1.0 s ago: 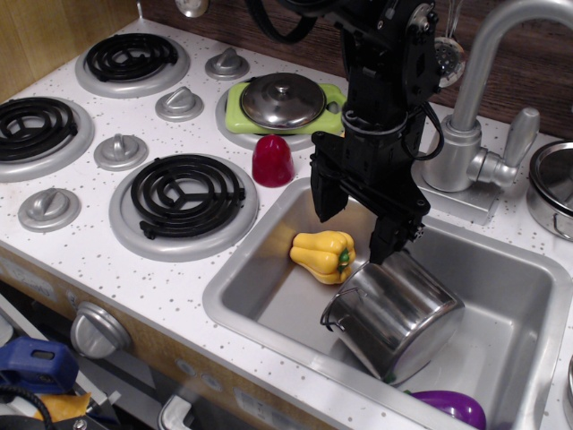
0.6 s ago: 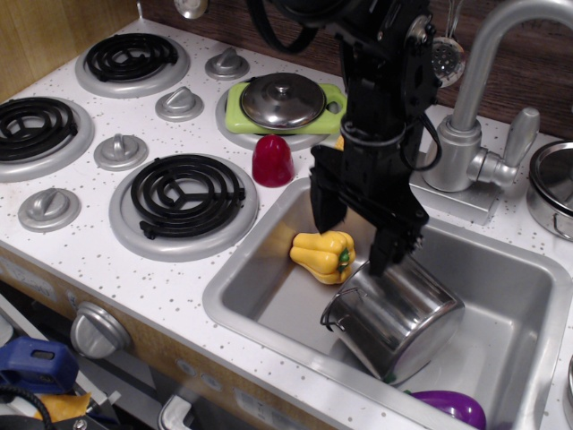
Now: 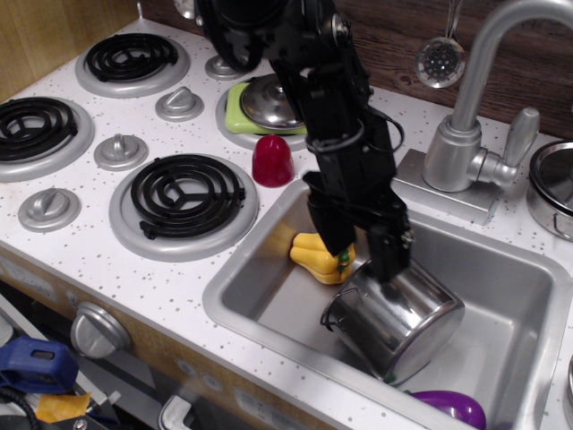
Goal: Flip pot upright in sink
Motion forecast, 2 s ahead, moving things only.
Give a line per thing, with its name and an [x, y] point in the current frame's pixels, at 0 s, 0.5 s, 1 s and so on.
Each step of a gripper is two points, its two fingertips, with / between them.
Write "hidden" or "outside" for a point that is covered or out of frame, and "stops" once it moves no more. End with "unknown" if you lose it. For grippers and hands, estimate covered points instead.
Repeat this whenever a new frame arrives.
stainless steel pot: [394, 315] [394, 315] [403, 322] [389, 317] [339, 291]
black robot gripper: [338, 254]/[384, 281] [355, 279]/[405, 299] [382, 288]/[426, 297] [404, 298]/[420, 308] [378, 297]/[388, 306]

